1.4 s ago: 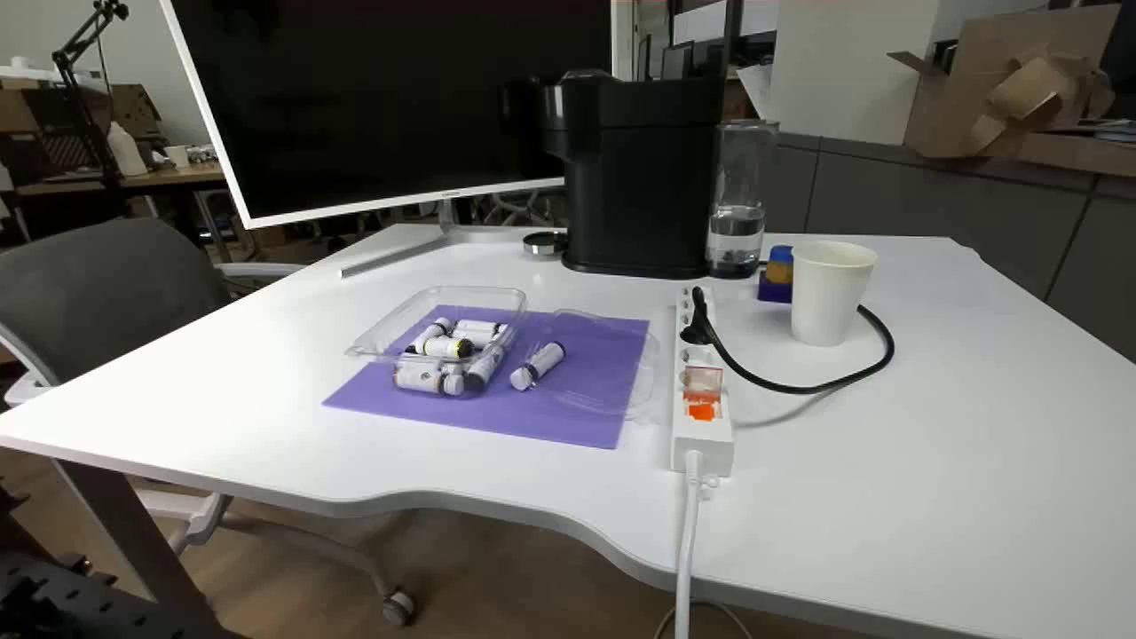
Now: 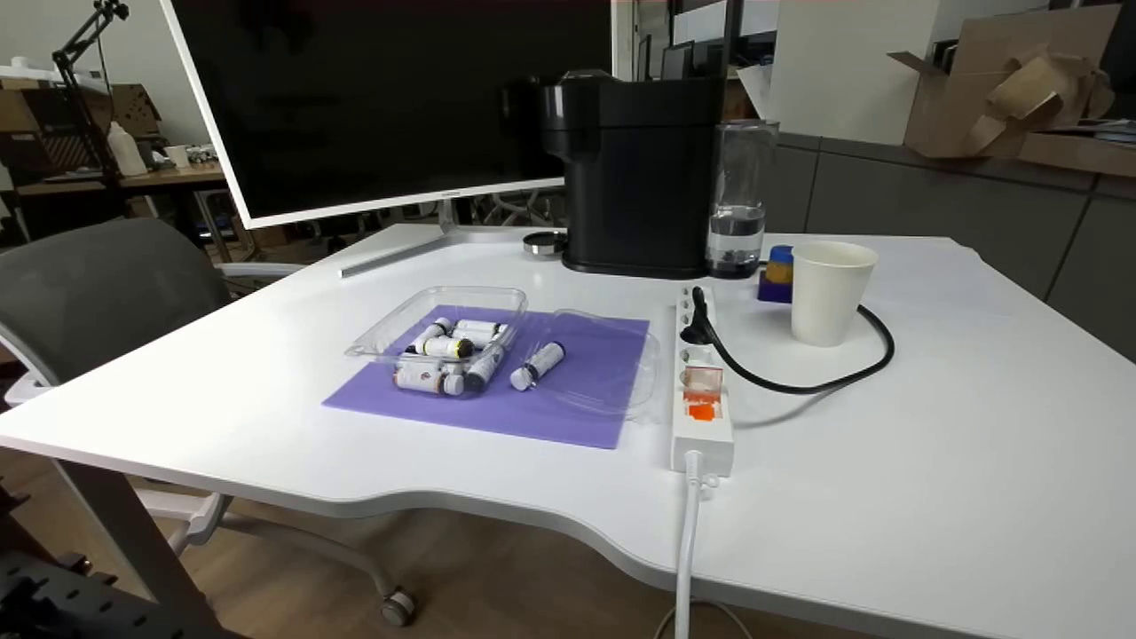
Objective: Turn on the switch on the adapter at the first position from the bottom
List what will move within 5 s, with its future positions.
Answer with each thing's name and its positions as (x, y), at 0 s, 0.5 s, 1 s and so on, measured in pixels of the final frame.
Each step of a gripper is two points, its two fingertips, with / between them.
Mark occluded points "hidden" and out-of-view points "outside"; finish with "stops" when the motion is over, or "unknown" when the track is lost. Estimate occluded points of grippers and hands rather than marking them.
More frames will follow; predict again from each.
gripper: outside outside/(481, 9) (758, 207)/(613, 206) (763, 233)/(621, 234) (770, 294)/(670, 295) (739, 340)/(713, 341) (715, 374)/(714, 374) (727, 386)/(726, 386) (706, 385)/(705, 385) (702, 394)/(701, 394) (706, 404)/(705, 404)

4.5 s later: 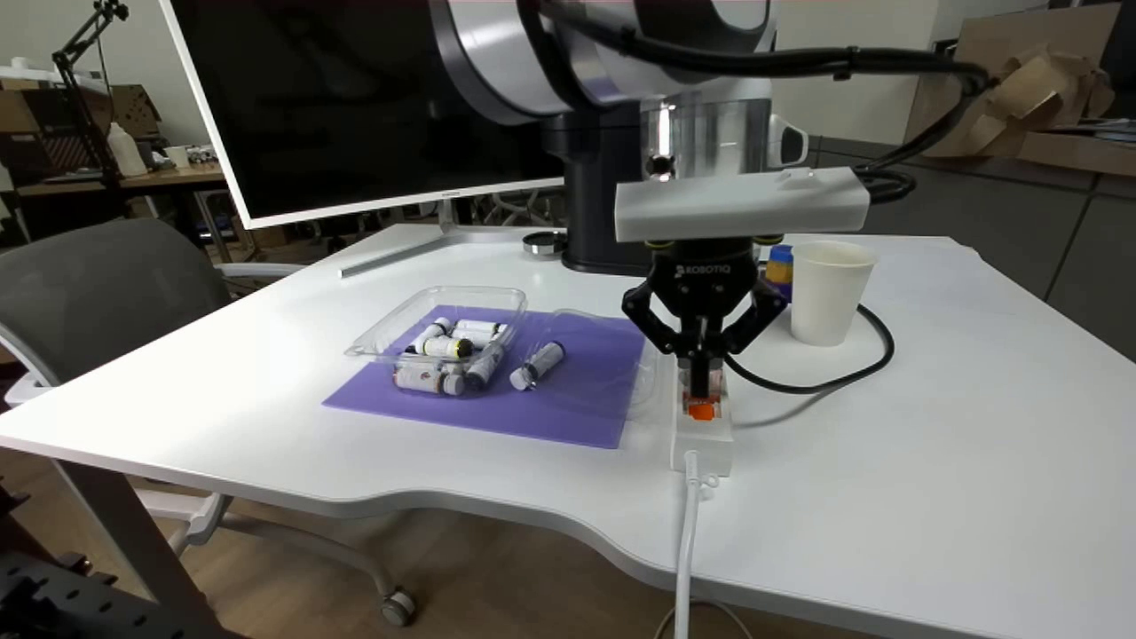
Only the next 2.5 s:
gripper: (702, 393)/(701, 393) (706, 403)/(705, 403) (709, 412)/(708, 412) (719, 418)/(718, 418) (723, 425)/(722, 424) (719, 386)/(718, 386)

